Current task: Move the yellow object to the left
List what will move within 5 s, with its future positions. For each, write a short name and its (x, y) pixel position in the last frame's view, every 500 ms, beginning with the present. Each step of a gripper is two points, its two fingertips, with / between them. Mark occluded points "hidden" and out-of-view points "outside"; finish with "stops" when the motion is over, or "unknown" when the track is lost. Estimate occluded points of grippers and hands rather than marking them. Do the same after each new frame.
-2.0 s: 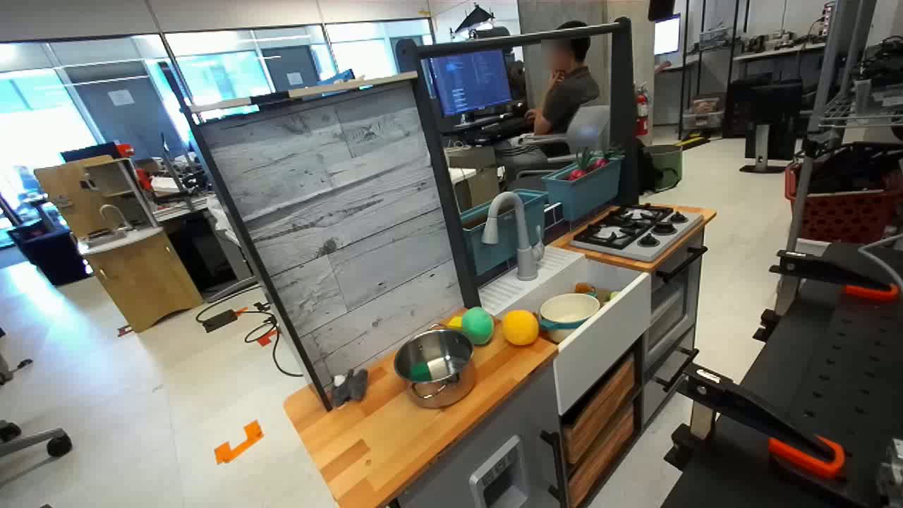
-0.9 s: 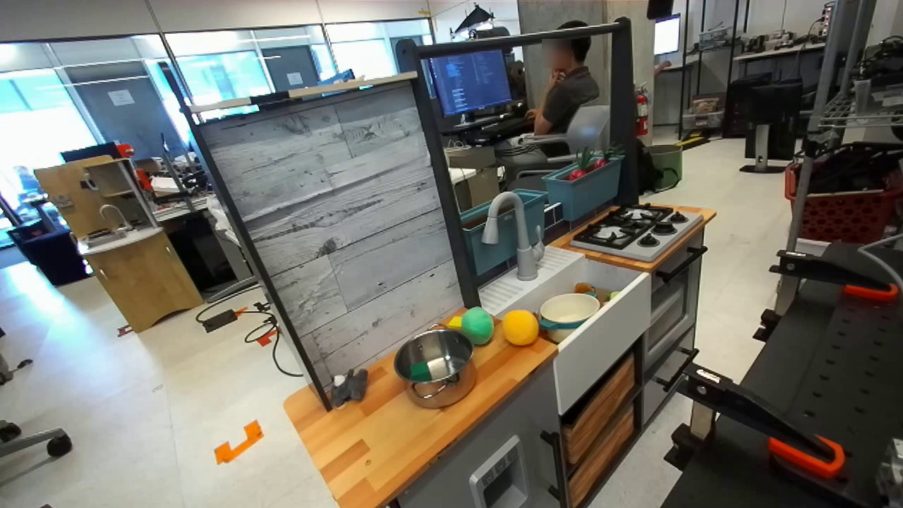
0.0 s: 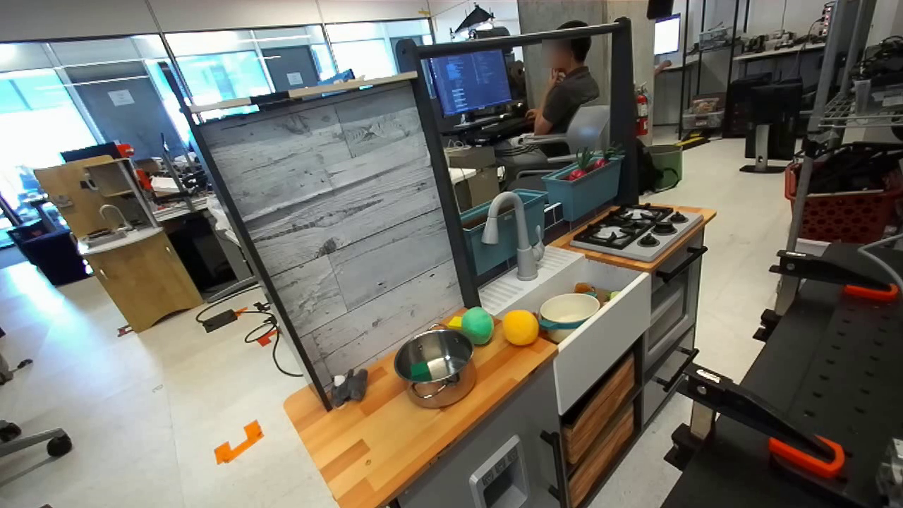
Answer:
gripper: (659, 17)/outside (653, 32)/(634, 8) (626, 95)/(607, 88) (581, 157)/(560, 160) (549, 213)/(526, 224) (551, 246)/(530, 262) (551, 266)/(529, 286) (549, 281)/(526, 301) (540, 289)/(517, 309) (532, 301)/(508, 324) (527, 318)/(512, 332)

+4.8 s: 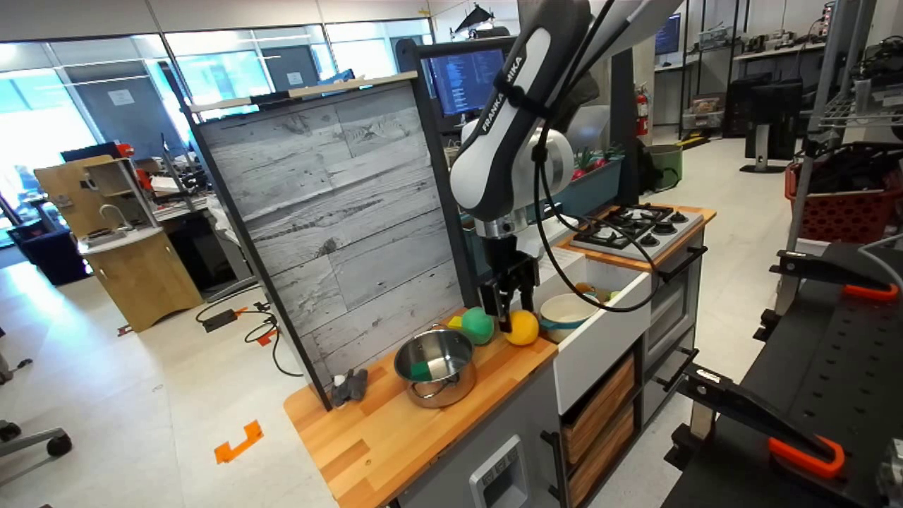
yellow ball: (521, 327) (521, 325) (509, 310) (497, 286) (456, 296) (422, 325) (403, 348) (381, 367) (389, 364) (405, 354) (409, 352)
gripper: (528, 311)/(508, 331) (523, 320)/(515, 328) (511, 309)/(506, 313) (500, 285)/(495, 289) (458, 295)/(453, 300) (419, 321)/(415, 328) (405, 342)/(402, 350) (376, 365)/(373, 374) (392, 359)/(390, 368) (420, 353)/(419, 361) (387, 346)/(385, 354)

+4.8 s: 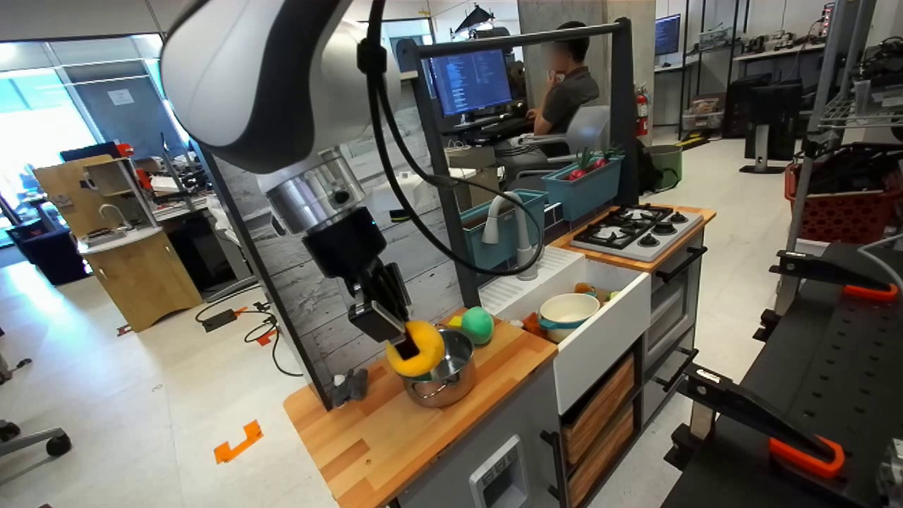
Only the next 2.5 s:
yellow ball: (415, 349) (401, 357) (387, 366) (377, 376) (383, 396) (389, 415)
gripper: (414, 345)/(413, 353) (361, 347)/(358, 356) (366, 349)/(363, 361) (370, 335)/(358, 370) (371, 325)/(356, 366) (372, 323)/(356, 364)

